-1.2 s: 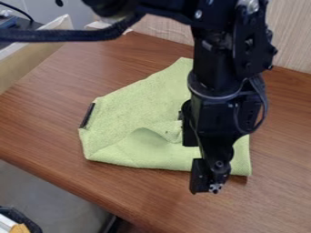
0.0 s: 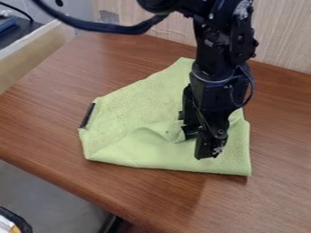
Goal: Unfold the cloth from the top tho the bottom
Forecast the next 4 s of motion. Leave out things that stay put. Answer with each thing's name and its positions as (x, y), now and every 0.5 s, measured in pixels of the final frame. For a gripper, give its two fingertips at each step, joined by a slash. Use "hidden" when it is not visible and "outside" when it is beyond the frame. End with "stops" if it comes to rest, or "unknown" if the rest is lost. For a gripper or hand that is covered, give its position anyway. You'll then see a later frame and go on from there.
light green cloth: (173, 125) (173, 124) (173, 124) (174, 124) (175, 125) (174, 131) (169, 138) (166, 143) (165, 144)
black robot gripper: (203, 157)/(191, 127) (208, 145)/(197, 119) (207, 136)/(201, 122) (206, 131)/(204, 126) (207, 127)/(205, 123) (207, 164)/(205, 159) (194, 203)/(192, 196) (190, 219)/(187, 203) (192, 224)/(184, 182)

